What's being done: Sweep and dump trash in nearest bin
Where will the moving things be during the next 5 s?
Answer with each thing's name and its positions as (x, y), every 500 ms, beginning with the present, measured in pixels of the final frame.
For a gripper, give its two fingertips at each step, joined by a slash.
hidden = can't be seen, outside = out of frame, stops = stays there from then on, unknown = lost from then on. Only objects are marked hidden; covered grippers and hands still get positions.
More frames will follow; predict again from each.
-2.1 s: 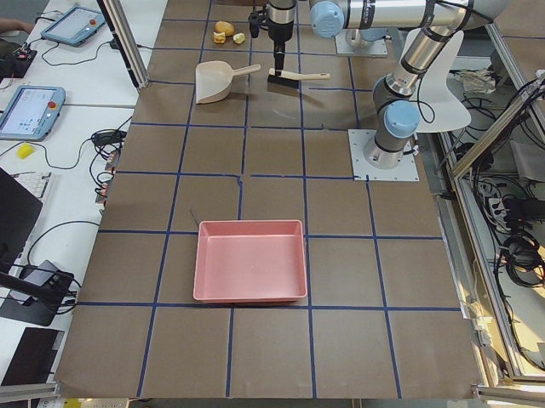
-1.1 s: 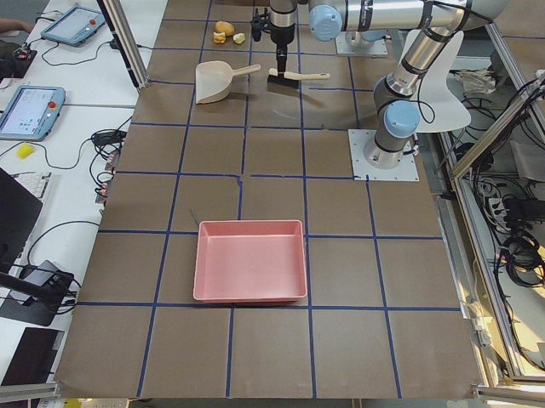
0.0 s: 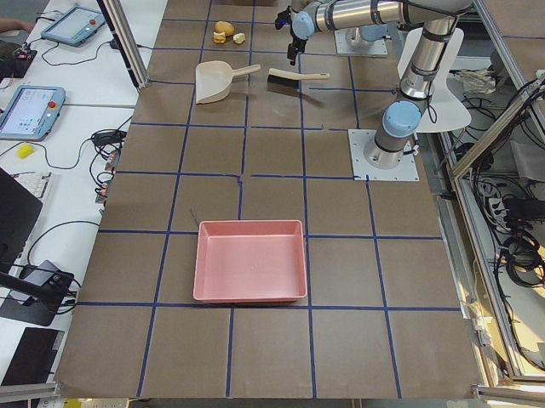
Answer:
beige hand brush with black bristles: (292, 78) (292, 78) (292, 78) (292, 78) (292, 78) (292, 78) (292, 78) (293, 76) (295, 70) (297, 64) (294, 60)
robot's left gripper: (293, 67)/(301, 55) (293, 72)/(303, 61) (296, 81)/(306, 70) (298, 82)/(307, 72) (303, 83)/(313, 72) (309, 84)/(317, 73) (311, 83)/(319, 73) (311, 83)/(318, 75) (313, 81)/(315, 78) (314, 76)/(315, 73) (321, 65)/(322, 63)

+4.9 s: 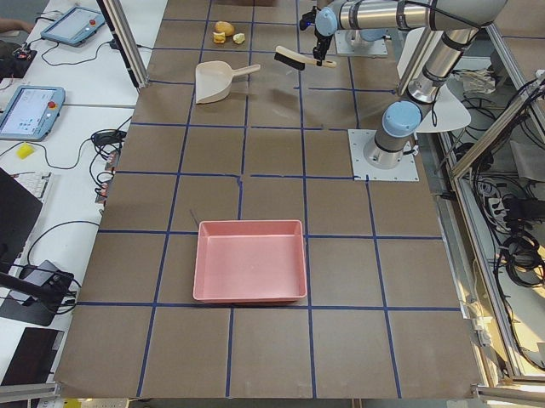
beige hand brush with black bristles: (298, 59) (278, 65) (258, 71) (253, 74) (249, 78) (248, 79) (249, 79) (249, 78) (247, 76) (241, 66) (234, 55)
beige dustpan: (217, 80) (217, 80) (217, 80) (217, 80) (217, 80) (217, 80) (215, 76) (212, 70) (210, 60) (213, 36) (215, 11)
robot's left gripper: (319, 67)/(321, 65) (315, 65)/(316, 63) (285, 75)/(286, 72) (275, 82)/(276, 78) (276, 82)/(277, 79) (277, 83)/(278, 80) (278, 83)/(279, 80) (278, 84)/(279, 80) (276, 83)/(278, 80) (272, 82)/(273, 78) (261, 63)/(262, 60)
robot's right gripper: outside (241, 15)/(242, 4) (238, 54)/(236, 43) (244, 74)/(242, 62) (248, 75)/(247, 63) (249, 77)/(248, 66) (248, 77)/(247, 71) (247, 74)/(246, 70) (240, 53)/(239, 50) (238, 10)/(237, 7) outside

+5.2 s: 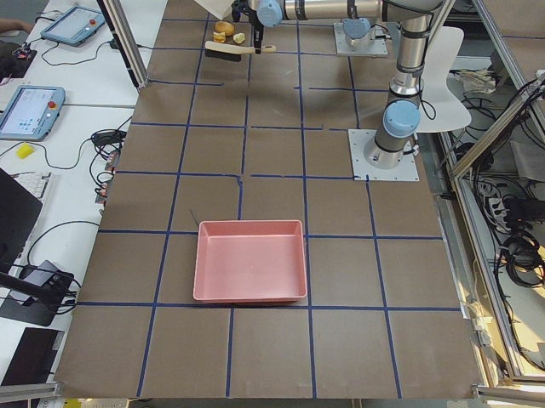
beige hand brush with black bristles: (232, 51) (225, 39) (224, 35) (226, 36) (228, 36) (229, 30) (228, 31) (224, 35) (228, 35) (234, 33) (238, 31)
beige dustpan: (216, 3) (225, 3) (229, 6) (231, 10) (233, 14) stops
robot's left gripper: (258, 55)/(259, 52) (249, 40)/(249, 37) (247, 39)/(248, 36) (248, 42)/(249, 39) (249, 44)/(250, 41) (249, 37)/(250, 34) (249, 37)/(250, 35) (244, 43)/(245, 40) (243, 48)/(244, 45) (250, 46)/(251, 43) (260, 39)/(261, 36)

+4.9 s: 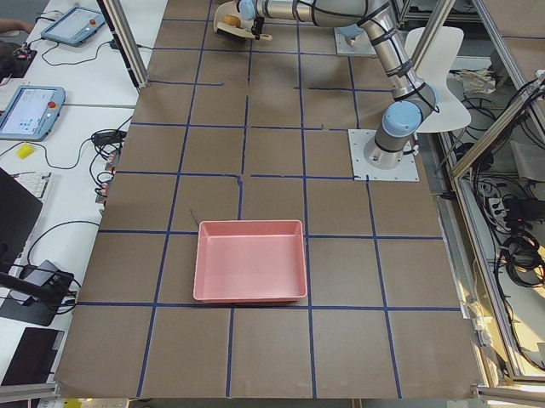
beige hand brush with black bristles: (238, 32) (238, 26) (238, 20) (238, 13) (225, 22) (221, 35) (250, 54) (269, 64) (281, 69) (290, 72) (290, 73)
robot's left gripper: (258, 40)/(259, 38) (262, 28)/(264, 26) (267, 19)/(269, 17) (258, 22)/(259, 20) (239, 32)/(241, 29) (241, 41)/(242, 38) (275, 57)/(276, 54) (299, 67)/(299, 64) (309, 69)/(308, 66) (315, 65)/(315, 62) (315, 71)/(315, 68)

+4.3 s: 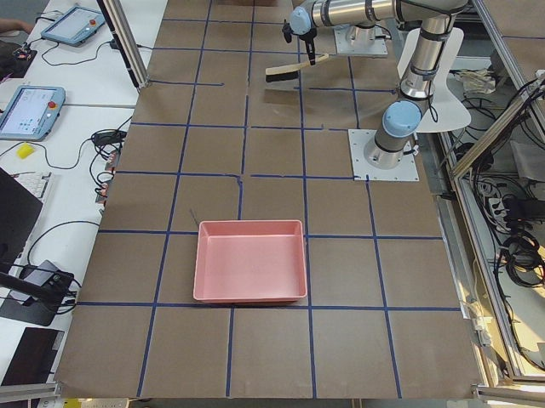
beige dustpan: hidden hidden hidden hidden hidden hidden hidden hidden (208, 3) (204, 11) (201, 27)
robot's left gripper: (313, 66)/(313, 63) (315, 68)/(315, 66) (315, 73)/(315, 70) (315, 73)/(315, 70) (314, 75)/(314, 72) (314, 76)/(314, 73) (315, 78)/(315, 75) (315, 79)/(315, 76) (315, 79)/(315, 76) (315, 80)/(315, 75) (313, 81)/(313, 68)
robot's right gripper: outside outside outside outside outside outside outside outside outside outside (228, 20)/(227, 17)

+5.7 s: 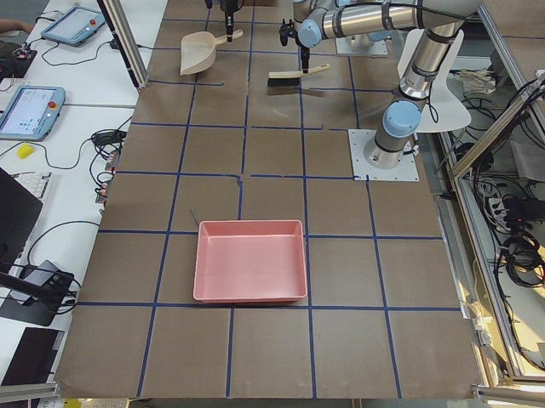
beige dustpan: (201, 51) (206, 60) (212, 69) (215, 75) stops
robot's left gripper: (305, 74)/(305, 60) (294, 75)/(294, 59) (283, 79)/(284, 63) (281, 82)/(282, 66) (281, 82)/(283, 66) (280, 81)/(281, 65) (277, 72)/(279, 57) stops
robot's right gripper: (230, 44)/(230, 40) (239, 57)/(239, 54) (243, 64)/(243, 60) (243, 68)/(243, 64) (244, 71)/(244, 67) (244, 72)/(244, 62) (243, 59)/(243, 46) (250, 21)/(251, 9) outside outside outside

